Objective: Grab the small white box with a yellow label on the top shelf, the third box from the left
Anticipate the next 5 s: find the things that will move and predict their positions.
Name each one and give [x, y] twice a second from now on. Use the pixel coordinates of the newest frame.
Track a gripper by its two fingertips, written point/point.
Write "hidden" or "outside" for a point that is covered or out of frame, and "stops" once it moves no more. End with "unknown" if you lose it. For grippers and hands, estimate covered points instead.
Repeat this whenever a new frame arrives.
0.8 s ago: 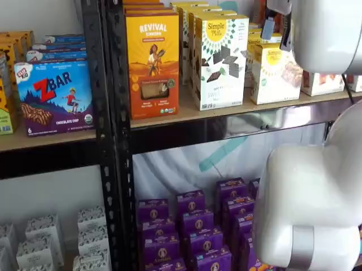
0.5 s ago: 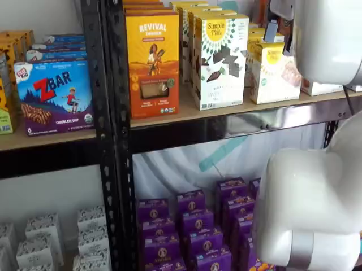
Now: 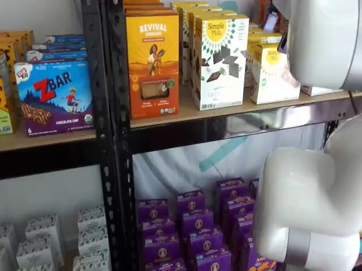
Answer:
small white box with yellow label: [276, 74] [276, 74] [276, 74] [276, 74] [276, 74] [276, 74] [277, 74] [278, 74] [279, 74] [282, 75] [287, 76]
robot gripper: [268, 32]/[282, 53] [268, 34]/[283, 54] [268, 38]/[283, 57] [268, 44]/[284, 62] [270, 47]/[286, 64] [270, 48]/[286, 65] [271, 50]/[284, 65] [273, 53]/[281, 66] [274, 54]/[280, 66] [277, 54]/[284, 66] [283, 53]/[289, 66]

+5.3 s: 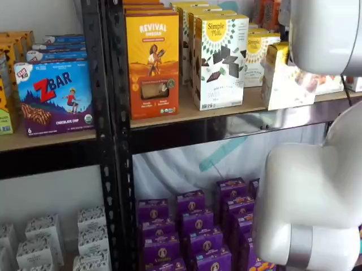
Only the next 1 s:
small white box with yellow label: [291, 76] [297, 84] [303, 91]
robot gripper: [286, 53]/[293, 66] [293, 59]/[300, 72] [299, 66]/[307, 78]

